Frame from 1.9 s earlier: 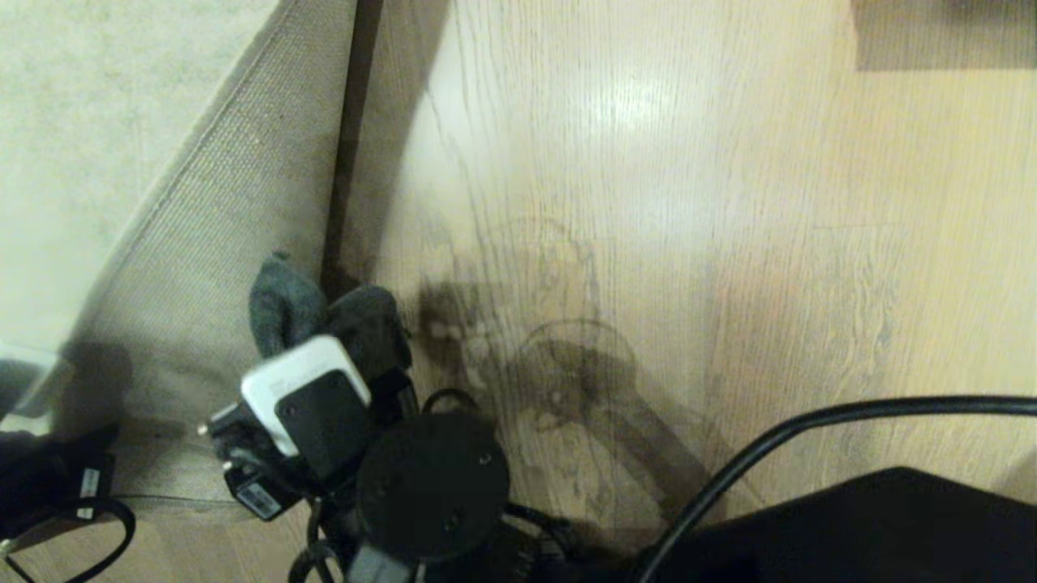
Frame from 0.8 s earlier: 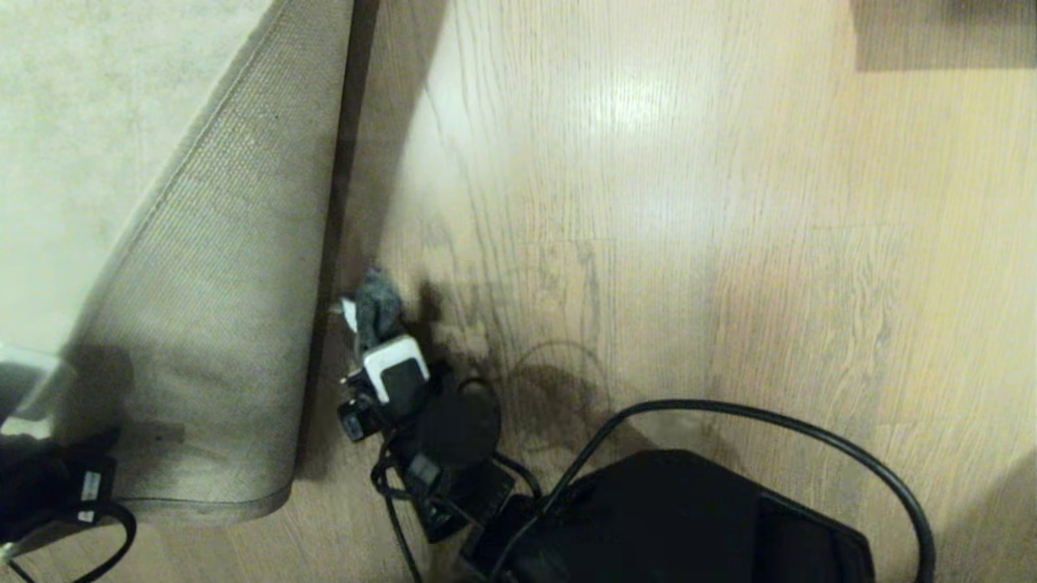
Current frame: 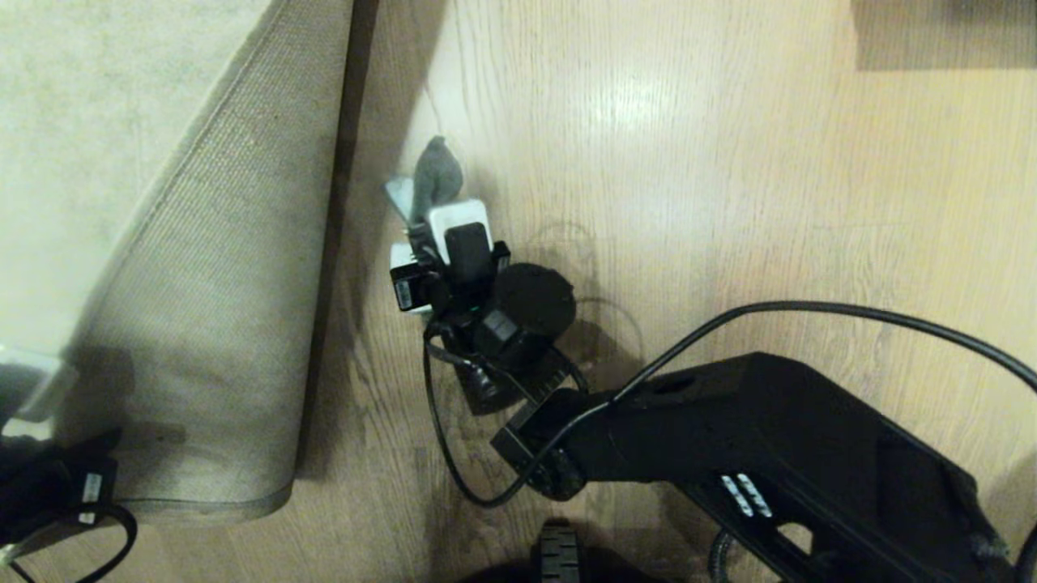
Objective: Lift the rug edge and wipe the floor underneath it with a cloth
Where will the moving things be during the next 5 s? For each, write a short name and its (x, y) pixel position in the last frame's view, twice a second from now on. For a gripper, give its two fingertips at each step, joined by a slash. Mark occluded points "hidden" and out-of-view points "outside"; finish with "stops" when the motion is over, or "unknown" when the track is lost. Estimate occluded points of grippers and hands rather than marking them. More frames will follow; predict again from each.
grey and white cloth: (426, 220) (470, 135) (636, 188) (811, 250) (960, 319) (955, 427) (963, 517) (949, 550) stops
robot's left gripper: (113, 440)/(122, 442) (121, 438)/(130, 439) (129, 435)/(138, 437) (132, 444)/(140, 445) (135, 449)/(144, 451) (139, 448)/(147, 450) (142, 447)/(151, 450) (142, 448)/(151, 451) (143, 453)/(151, 455) (146, 452)/(155, 454) (185, 450)/(193, 452)
robot's right gripper: (420, 212)/(424, 211) (459, 128)/(463, 127) (611, 128)/(614, 128) (808, 225)/(811, 225) outside outside outside outside stops

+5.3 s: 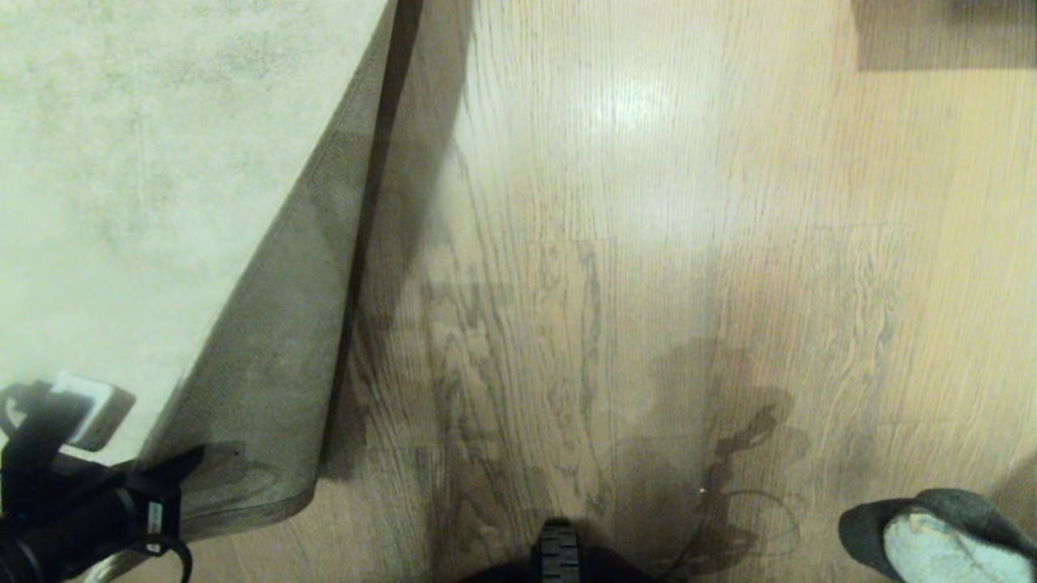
light grey rug: (178, 246) (178, 249) (212, 225) (215, 224) (221, 213) (240, 227) (253, 241) stops
robot's left gripper: (201, 454)/(208, 455) (210, 465)/(218, 466) (199, 466)/(234, 474) (179, 452)/(251, 463) (153, 399)/(240, 402) (104, 343)/(199, 339) (90, 350)/(191, 344) (145, 389)/(193, 389) (244, 511)/(247, 512) (267, 572)/(268, 573) (352, 522)/(354, 523)

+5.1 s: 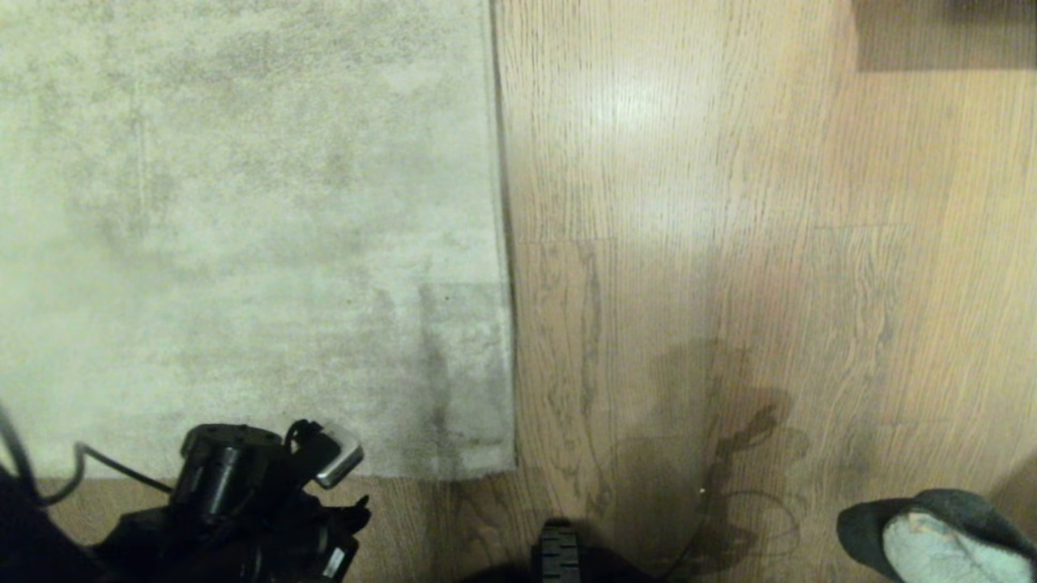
robot's left gripper: (370, 518)/(371, 520) (440, 509)/(442, 511) (443, 484)/(445, 485) (474, 449)/(475, 450) (481, 457)/(482, 459) (482, 447)/(482, 449) (454, 472)/(454, 474) (442, 496)/(443, 498) (451, 472)/(452, 474) (460, 458)/(460, 460) (445, 462)/(445, 464)

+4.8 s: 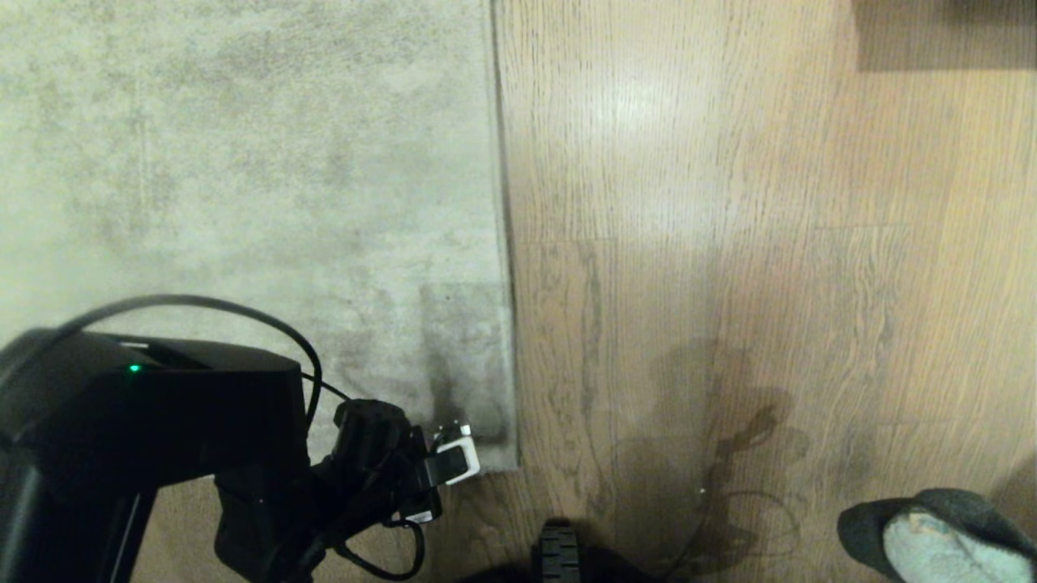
robot's left gripper: (453, 462)/(453, 464) (428, 441)/(429, 443) (335, 414)/(337, 415) (187, 507)/(189, 508) outside outside outside outside stops

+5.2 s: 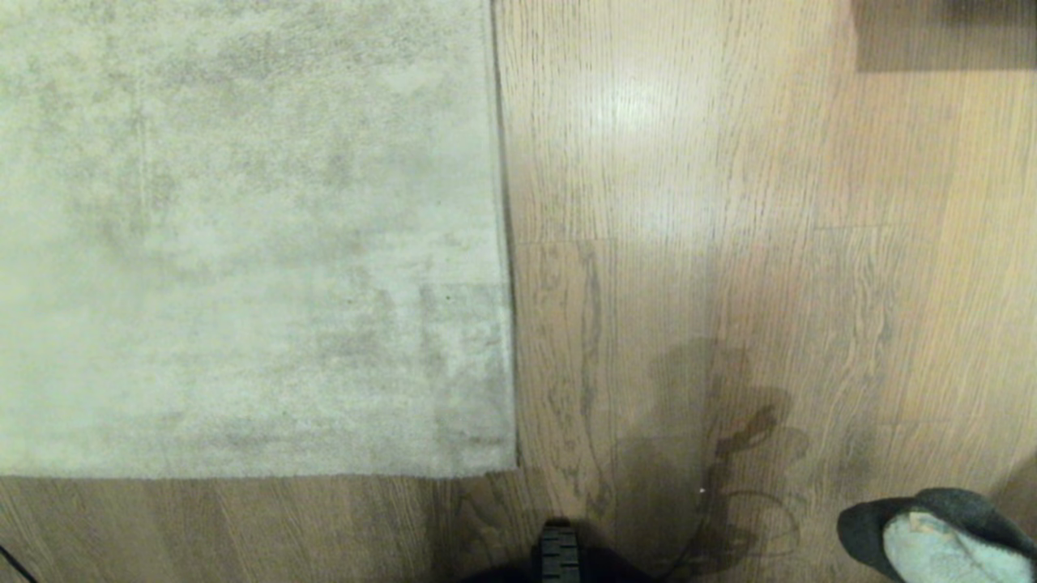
light grey rug: (253, 241) (253, 243) (226, 242) (197, 242) (170, 241) stops
grey and white cloth: (948, 546) (948, 547) (951, 547) (954, 547) (962, 549) (940, 546) (946, 546) (951, 541) (955, 536) (960, 511) (950, 432)

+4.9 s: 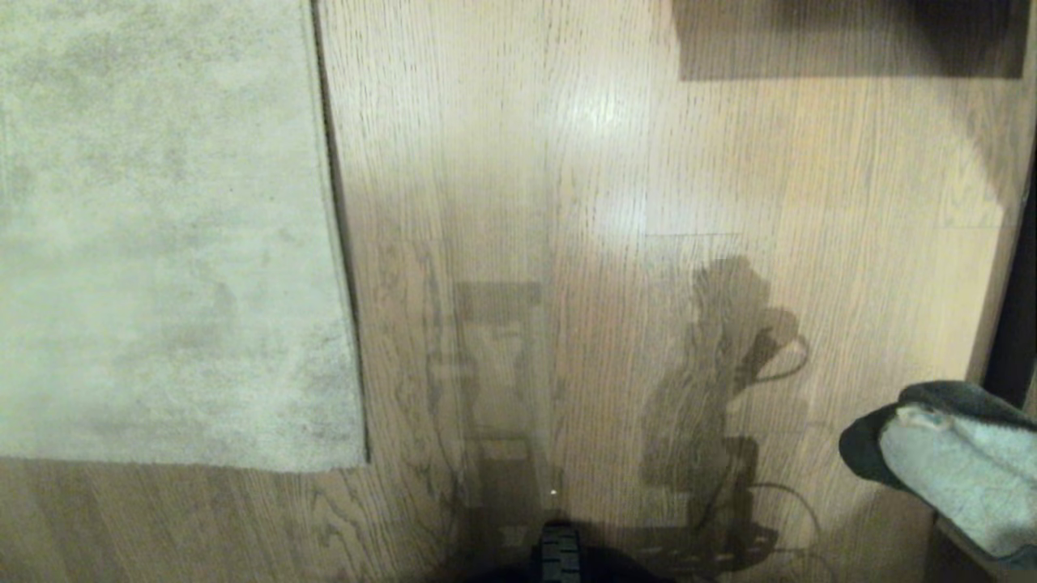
grey and white cloth: (956, 460) (933, 356) (868, 290) (835, 278) (825, 270) stops
robot's right gripper: outside (1020, 349)/(1024, 348) (917, 292)/(920, 292) (882, 271)/(886, 271) (868, 261)/(873, 261) (842, 266)/(896, 264) (855, 274)/(934, 268) (880, 322)/(974, 314) (919, 361)/(990, 355) (1019, 410)/(1021, 410) outside

